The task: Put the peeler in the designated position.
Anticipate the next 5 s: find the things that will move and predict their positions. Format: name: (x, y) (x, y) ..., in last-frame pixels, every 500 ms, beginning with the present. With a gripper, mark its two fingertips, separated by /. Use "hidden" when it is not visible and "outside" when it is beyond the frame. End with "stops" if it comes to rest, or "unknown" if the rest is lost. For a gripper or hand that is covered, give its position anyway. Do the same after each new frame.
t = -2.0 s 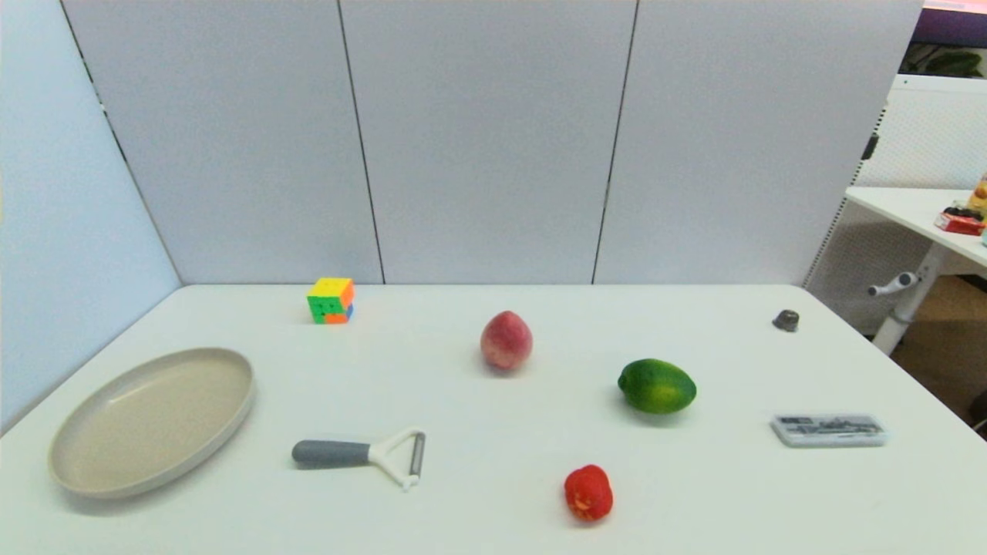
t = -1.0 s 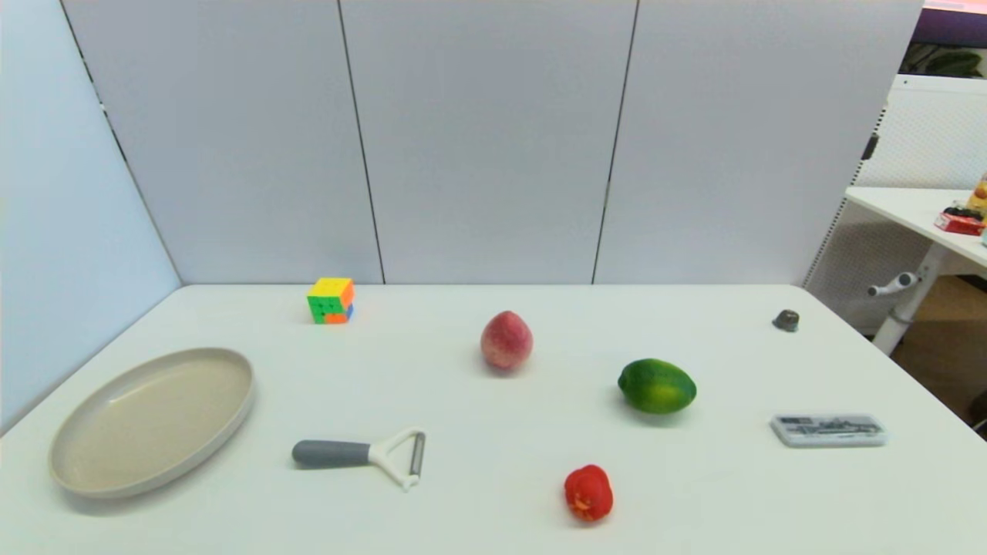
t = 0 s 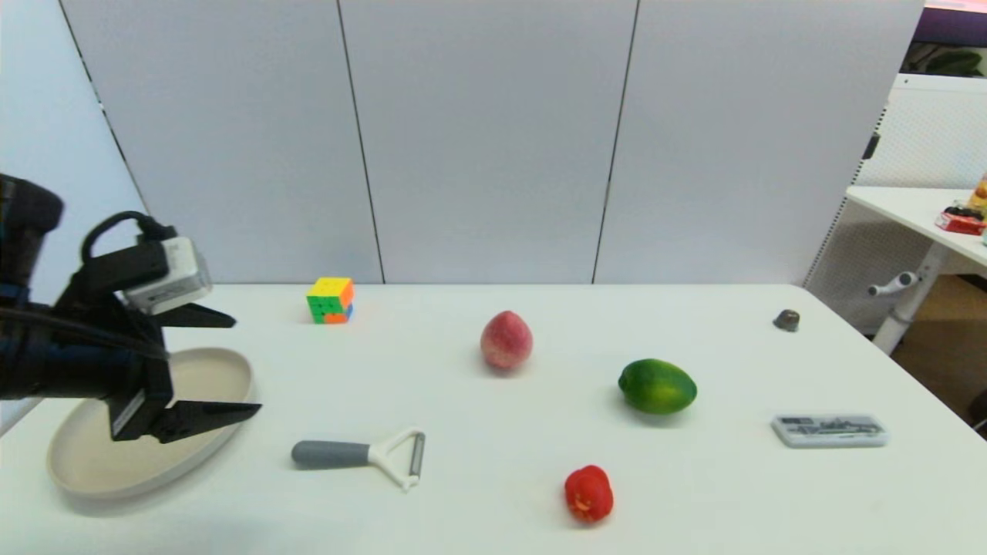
robot's left gripper: (232, 328)/(254, 412) (321, 397)/(305, 482) (332, 399)/(318, 475) (335, 409)/(320, 488) (336, 418)/(320, 496) (335, 420)/(319, 499) (342, 408)/(327, 486) (342, 411)/(327, 489) (342, 412)/(327, 489) (337, 438)/(332, 463) (333, 442)/(331, 455)

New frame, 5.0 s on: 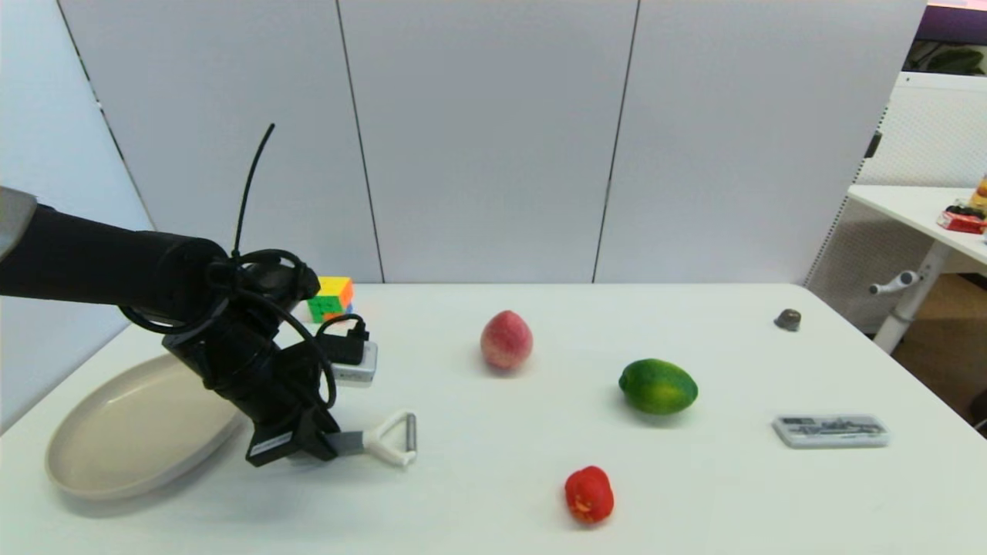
white peeler with gray handle: (355, 441) (289, 330) (203, 273) (205, 275) (228, 299) (235, 313) (236, 319) stops
robot's left gripper: (333, 442)/(331, 455) (273, 342)/(274, 353) (164, 276)/(168, 286) (172, 279)/(174, 288) (209, 306)/(210, 314) (215, 322)/(216, 330) (216, 326)/(217, 334) (217, 325)/(218, 338) (212, 308)/(215, 344) (176, 247)/(186, 297) (88, 234)/(119, 303)

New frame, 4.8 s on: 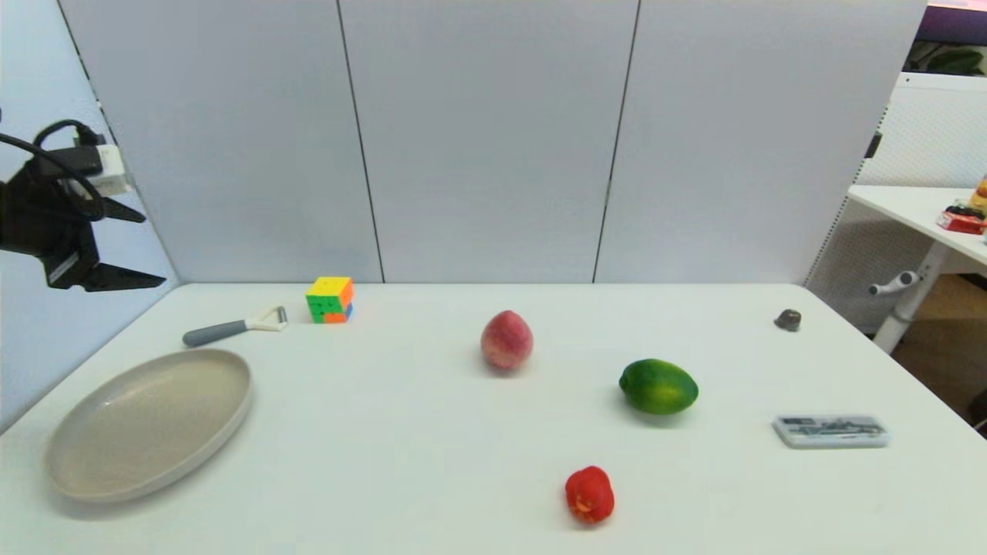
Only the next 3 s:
robot's left gripper: (131, 221)/(150, 282) (37, 317)/(99, 399) outside/(55, 524) outside outside outside outside

